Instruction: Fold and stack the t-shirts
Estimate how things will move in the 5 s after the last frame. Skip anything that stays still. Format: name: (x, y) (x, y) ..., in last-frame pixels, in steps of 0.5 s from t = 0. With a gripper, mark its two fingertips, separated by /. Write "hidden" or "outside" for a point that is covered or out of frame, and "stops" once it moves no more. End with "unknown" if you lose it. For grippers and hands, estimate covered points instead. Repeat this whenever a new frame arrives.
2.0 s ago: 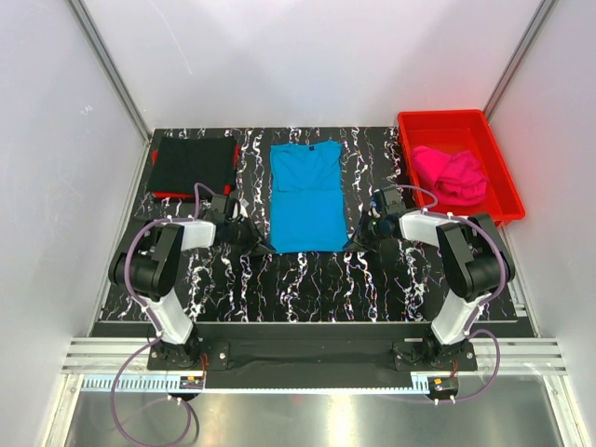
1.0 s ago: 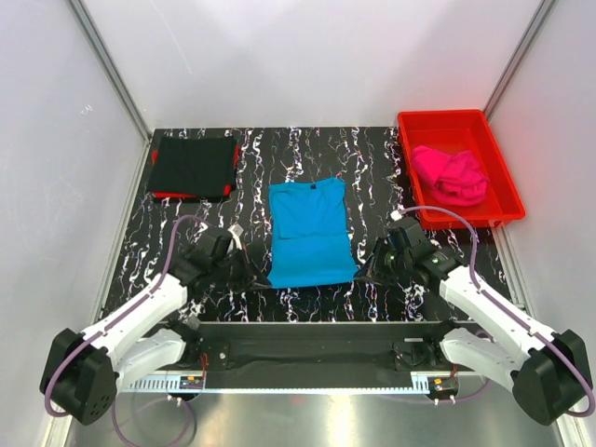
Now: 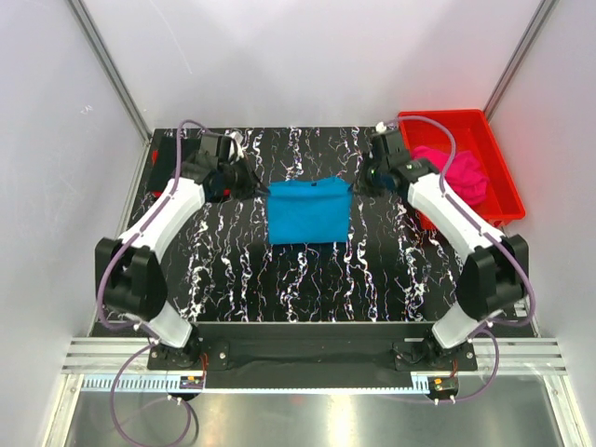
blue t-shirt: (309, 211) (308, 202) (307, 200) (307, 200) (308, 201) (308, 201) (309, 198) (310, 196) (310, 197) stops
robot's left gripper: (268, 192)/(268, 192) (270, 174)/(270, 174) (263, 165)/(270, 159) (258, 179)/(267, 174) (266, 176)/(274, 172) (276, 173)/(276, 173) (283, 159)/(283, 159) (284, 163)/(292, 159) (264, 160)/(276, 156) (264, 206)/(278, 201) (258, 220)/(274, 214)
robot's right gripper: (351, 191)/(351, 191) (344, 173)/(344, 173) (340, 167)/(342, 168) (334, 179)/(347, 182) (333, 183)/(345, 185) (335, 178)/(339, 178) (340, 175)/(340, 175) (346, 183)/(357, 186) (338, 182)/(353, 186) (346, 196)/(348, 197) (351, 192)/(354, 193)

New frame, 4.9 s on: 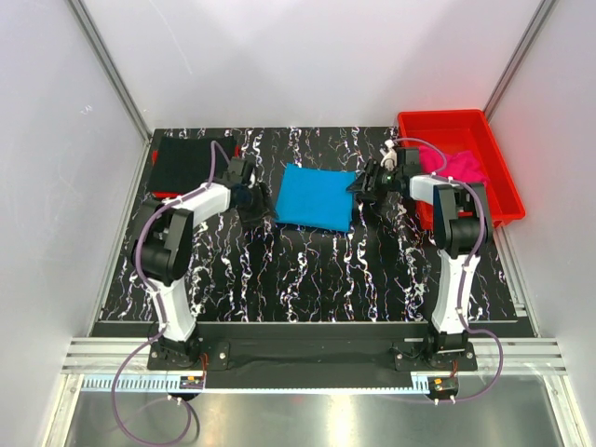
blue t-shirt: (315, 197) (315, 197) (315, 197) (316, 198) (319, 199) (319, 199) (319, 199) (319, 199) (319, 199) (314, 204) (304, 215)
robot's left gripper: (261, 223)/(277, 217) (273, 191)/(288, 185) (276, 206)/(290, 199) (273, 198)/(288, 191) (265, 208)/(281, 201) (272, 213)/(277, 210) (264, 210)/(276, 204) (278, 195)/(290, 191) (289, 197)/(302, 194) (286, 205)/(286, 205) (255, 220)/(271, 214)
robot's right gripper: (347, 190)/(356, 195) (341, 178)/(341, 178) (340, 189)/(341, 189) (339, 202)/(339, 202) (342, 213)/(347, 217) (347, 227)/(353, 231) (357, 241)/(361, 242) (355, 238)/(365, 242) stops

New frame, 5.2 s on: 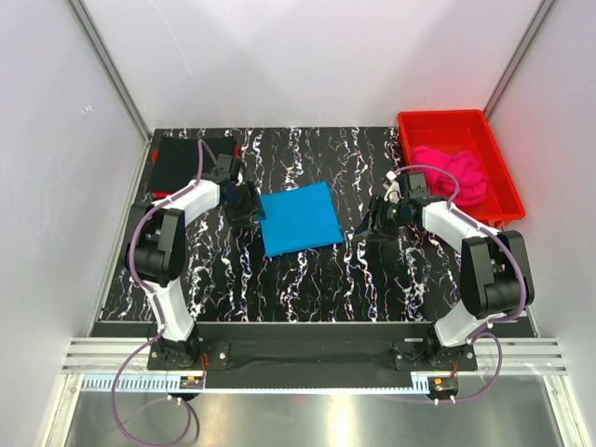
blue t-shirt: (300, 219) (300, 219) (300, 219) (298, 217) (280, 208) (241, 180) (213, 154) (197, 156) stops
robot's left gripper: (249, 224)/(265, 216) (257, 216)/(271, 210) (255, 215)/(270, 209) (266, 208)/(266, 208) (259, 189)/(259, 189) (226, 151)/(226, 151) (201, 127)/(201, 127) (163, 143)/(176, 142) (170, 135)/(191, 133) (229, 160)/(257, 163) (244, 201)/(268, 211)
robot's right gripper: (356, 234)/(366, 238) (356, 233)/(366, 237) (356, 231)/(366, 235) (356, 232)/(367, 236) (354, 229)/(364, 233) (350, 223)/(360, 227) (349, 222)/(358, 227) (348, 224)/(357, 229) (347, 220)/(357, 225) (353, 192)/(374, 199) (371, 203)/(393, 209)

